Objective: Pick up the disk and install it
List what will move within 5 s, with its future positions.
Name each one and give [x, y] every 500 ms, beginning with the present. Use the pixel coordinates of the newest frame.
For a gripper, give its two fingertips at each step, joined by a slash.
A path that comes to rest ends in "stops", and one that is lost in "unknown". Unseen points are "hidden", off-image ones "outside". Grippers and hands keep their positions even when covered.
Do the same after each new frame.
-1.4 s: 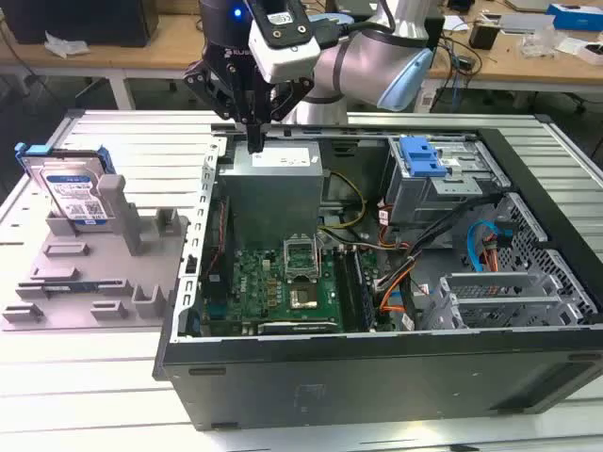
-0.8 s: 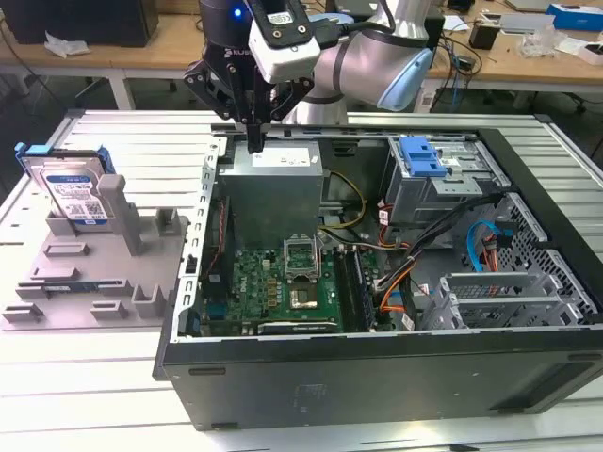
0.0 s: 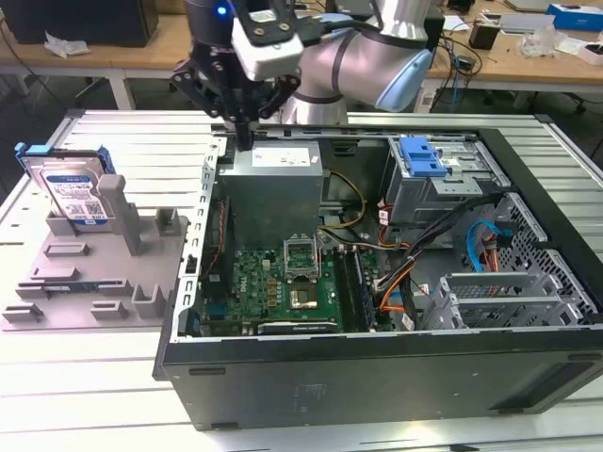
gripper: [239, 146]/[239, 146] [222, 141]/[222, 141] [189, 136]/[189, 136] [159, 132]/[159, 132] [134, 129]/[133, 129] [115, 126]/[114, 126] [96, 122]/[95, 122] [80, 118]/[79, 118] [63, 113]/[62, 113] [58, 111]/[58, 111] [56, 110]/[56, 110]

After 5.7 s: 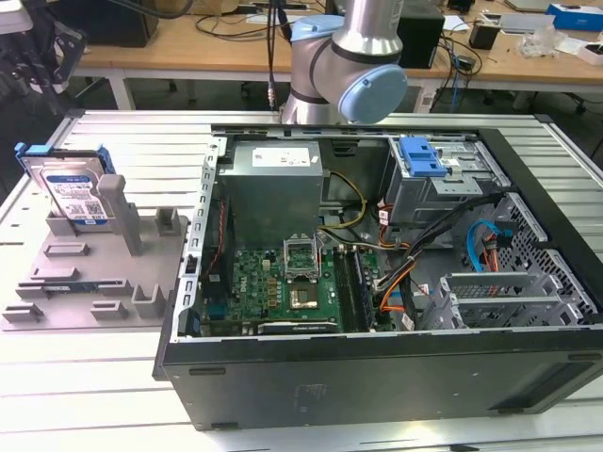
gripper: [54, 109]/[53, 109] [50, 108]/[50, 108] [48, 107]/[47, 107] [47, 107]/[46, 107] [48, 107]/[43, 108] [58, 106]/[30, 111] [60, 104]/[26, 112] [59, 104]/[27, 113] stops

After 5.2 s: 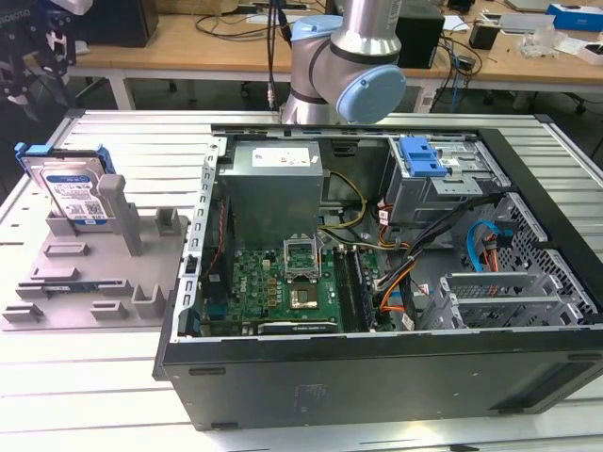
gripper: [55, 104]/[28, 118] [53, 105]/[30, 120] [51, 106]/[31, 121] [48, 107]/[32, 123] [46, 109]/[33, 125] [44, 112]/[31, 129] [39, 116]/[28, 132] stops

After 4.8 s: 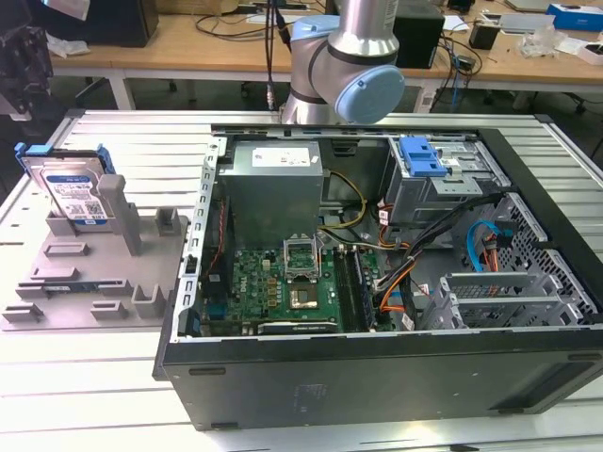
gripper: [39, 118]/[27, 135] [39, 120]/[26, 137] [38, 123]/[26, 140] [37, 127]/[24, 143] [37, 131]/[25, 148] [37, 134]/[25, 151] [37, 137]/[25, 154] [38, 140]/[26, 157] [39, 143]/[28, 160] [40, 146]/[29, 163] [41, 148]/[30, 166]

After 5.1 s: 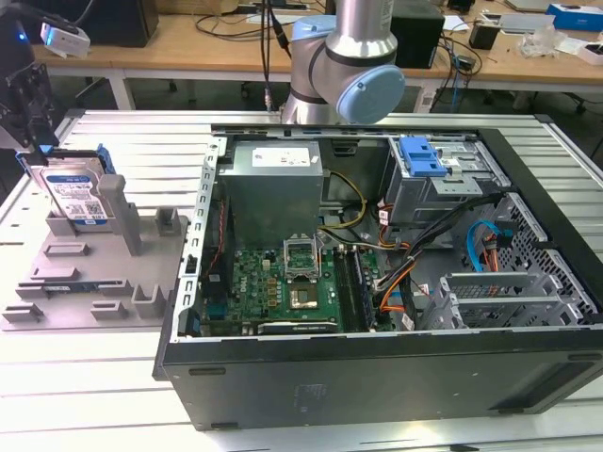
gripper: [42, 149]/[30, 166] [42, 151]/[31, 168] [42, 152]/[31, 169] [43, 154]/[33, 171] [45, 157]/[34, 174] [46, 158]/[35, 175] [46, 160]/[36, 177] stops

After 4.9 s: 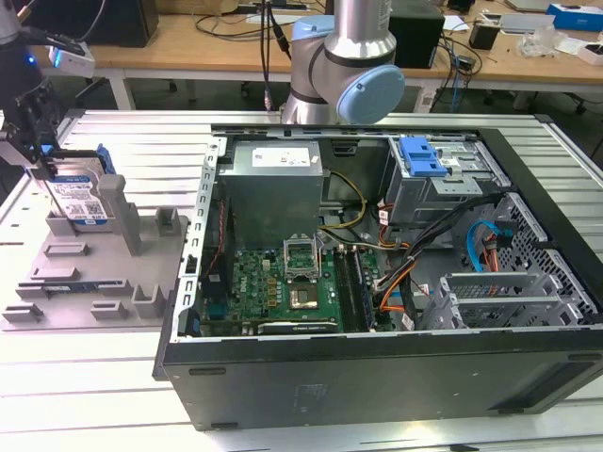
hard disk in blue caddy: [74, 188] [74, 188] [74, 187] [74, 187] [74, 187] [74, 186] [74, 185] [72, 182] [69, 176] [66, 167] [60, 155]
gripper: [48, 163]/[38, 180] [48, 163]/[38, 180] [47, 165]/[39, 179] [47, 165]/[38, 179] [46, 166]/[39, 178] [46, 166]/[39, 178] [46, 165]/[39, 178] [43, 160]/[36, 173] [39, 153]/[31, 165] [33, 140]/[24, 152] [27, 129]/[18, 141]

